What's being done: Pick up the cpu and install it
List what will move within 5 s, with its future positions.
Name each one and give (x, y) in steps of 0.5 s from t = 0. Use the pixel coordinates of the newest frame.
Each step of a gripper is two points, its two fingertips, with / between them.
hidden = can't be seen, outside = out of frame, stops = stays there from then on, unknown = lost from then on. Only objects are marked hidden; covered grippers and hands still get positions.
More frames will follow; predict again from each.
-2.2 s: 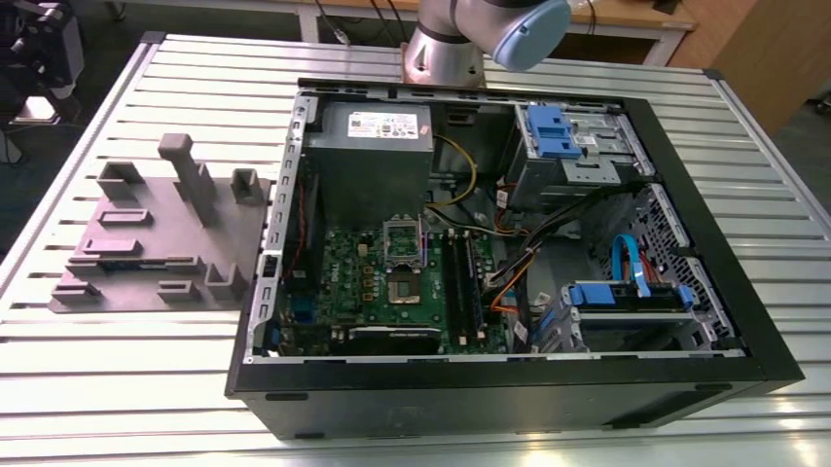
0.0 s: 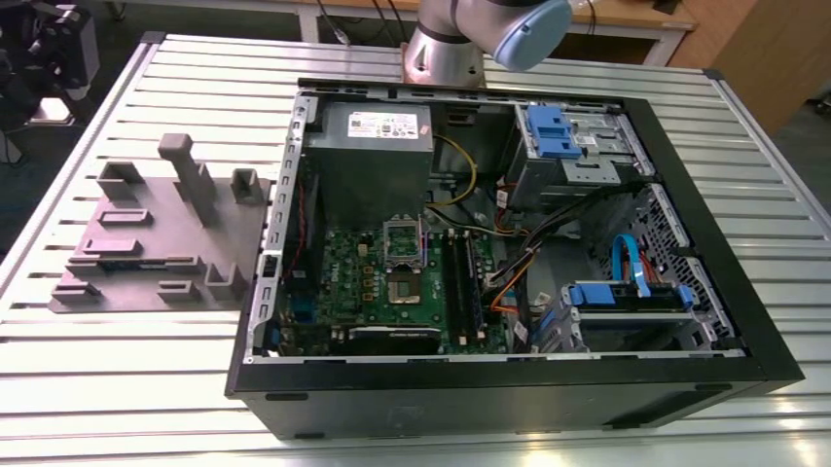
silver square CPU: (51, 112) (54, 112) (57, 112) (59, 112) (61, 112) (63, 112) (65, 113) (67, 113) stops
gripper: (84, 124)/(40, 123) (87, 124)/(43, 123) (90, 124)/(45, 124) (92, 125)/(48, 124) (94, 125)/(50, 124) (96, 125)/(51, 124) (98, 125)/(54, 124) (100, 125)/(56, 124) stops

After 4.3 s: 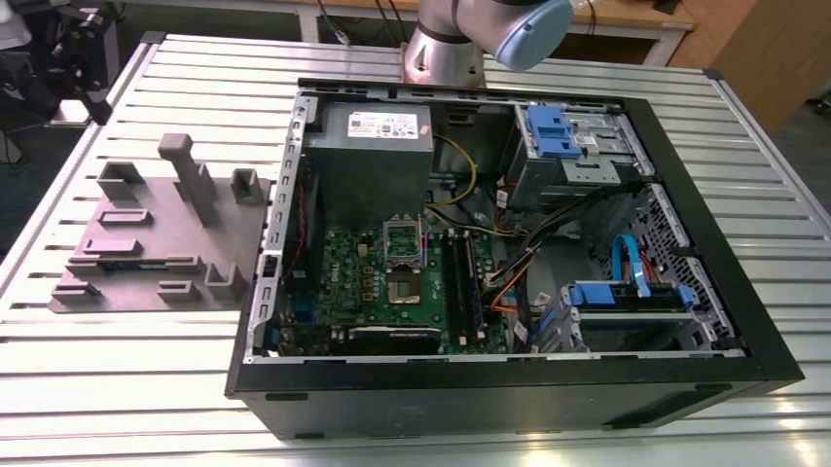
silver square CPU: (70, 113) (72, 113) (74, 114) (75, 114) (79, 114) (86, 114) (94, 114) (99, 115) (108, 116) (120, 116) (131, 117)
gripper: (103, 126)/(59, 125) (105, 126)/(61, 125) (109, 126)/(65, 125) (109, 126)/(65, 125) (110, 126)/(66, 125) (120, 126)/(76, 125) (126, 126)/(83, 126) (130, 127)/(87, 126) (139, 127)/(95, 126) (149, 127)/(106, 126) (161, 127)/(118, 126)

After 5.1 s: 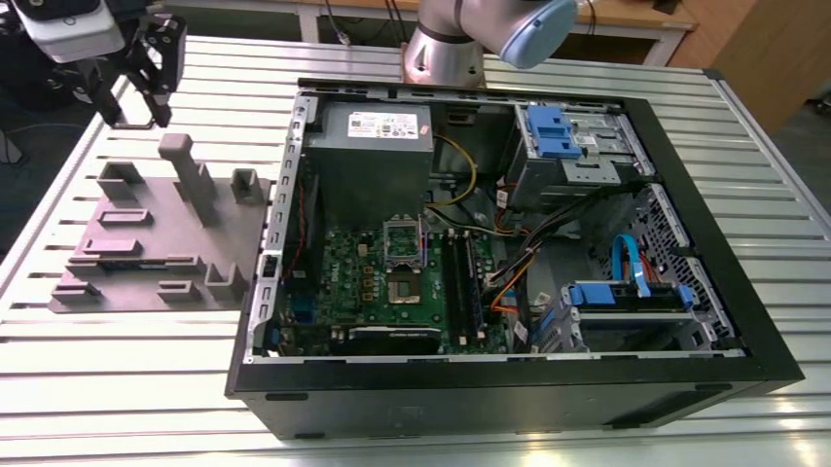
silver square CPU: (134, 117) (148, 117) (163, 118) (178, 118) (201, 119) (226, 120) (254, 122) (280, 123) (305, 123) (328, 125) (351, 126)
gripper: (163, 127)/(120, 126) (176, 128)/(133, 127) (186, 128)/(143, 127) (202, 129)/(160, 127) (227, 130)/(185, 129) (252, 131)/(211, 130) (276, 132)/(236, 131) (300, 133)/(260, 132) (324, 134)/(284, 133) (347, 134)/(308, 133) (370, 135)/(332, 134)

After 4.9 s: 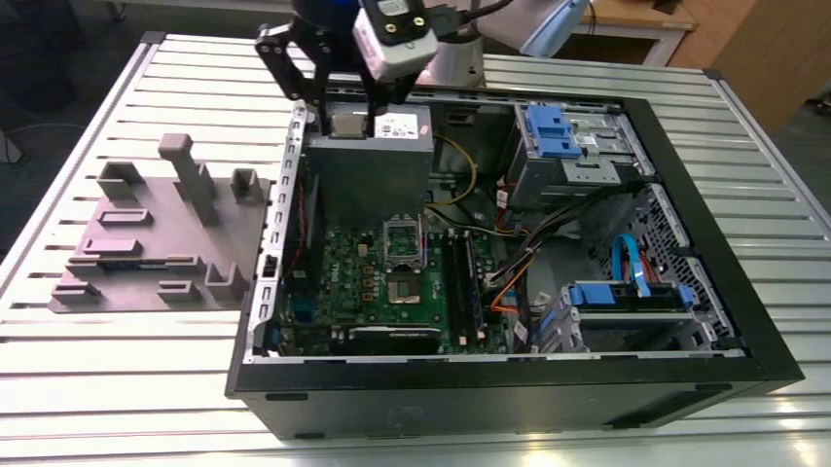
silver square CPU: (347, 126) (366, 128) (385, 129) (404, 131) (415, 135) (420, 140) (430, 144) (449, 145) (462, 145) stops
gripper: (366, 135)/(327, 134) (389, 136)/(350, 135) (411, 136)/(373, 135) (433, 137)/(395, 136) (436, 142)/(398, 141) (436, 150)/(398, 149) (446, 152)/(407, 151) (468, 153)/(430, 152) (480, 153)/(443, 152) stops

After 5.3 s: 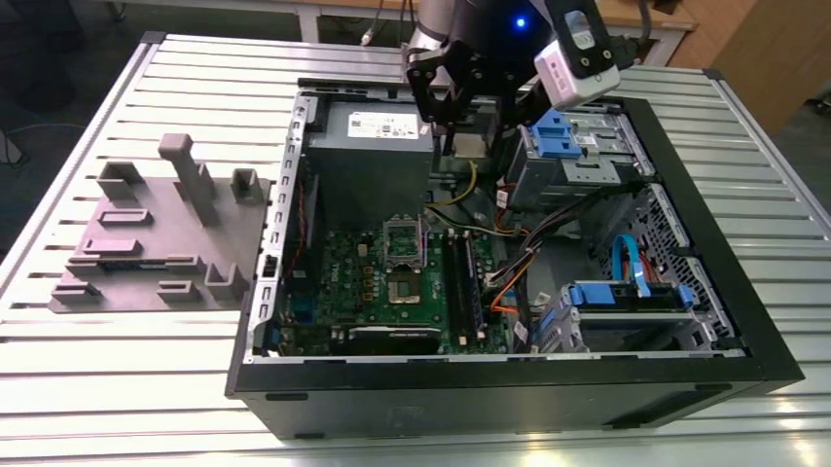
silver square CPU: (469, 145) (473, 147) (475, 147) (473, 150) (468, 156) (466, 159) (461, 167) (455, 177) (453, 184) (450, 192) (447, 198)
gripper: (488, 153)/(450, 153) (490, 154)/(453, 153) (493, 154)/(456, 153) (494, 154)/(456, 153) (487, 164)/(449, 163) (485, 166)/(447, 165) (484, 175)/(446, 175) (473, 183)/(435, 182) (470, 199)/(433, 198) stops

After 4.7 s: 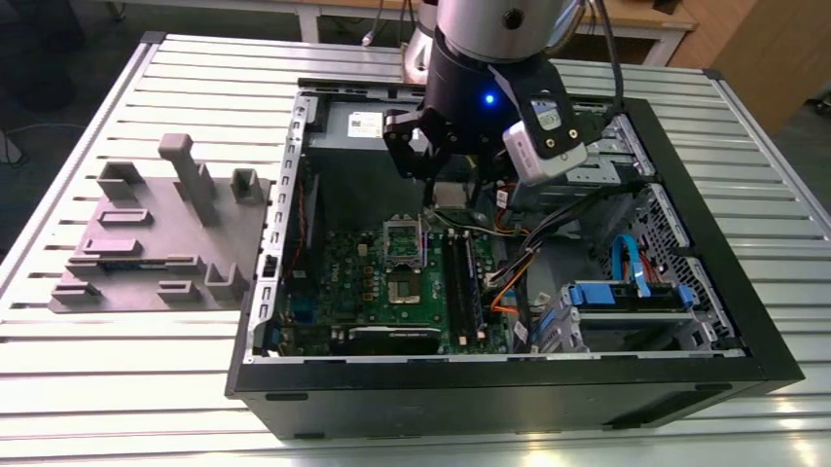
silver square CPU: (449, 195) (445, 201) (441, 206) (437, 215) (434, 226) (432, 231) (431, 235) (427, 244) (424, 251) (423, 256) (422, 262)
gripper: (469, 203)/(432, 202) (469, 203)/(432, 203) (460, 211)/(423, 210) (457, 227)/(419, 226) (454, 234)/(417, 233) (452, 239)/(415, 238) (452, 242)/(415, 242) (447, 249)/(411, 248) (446, 259)/(410, 259) (444, 265)/(409, 265) (442, 269)/(407, 269)

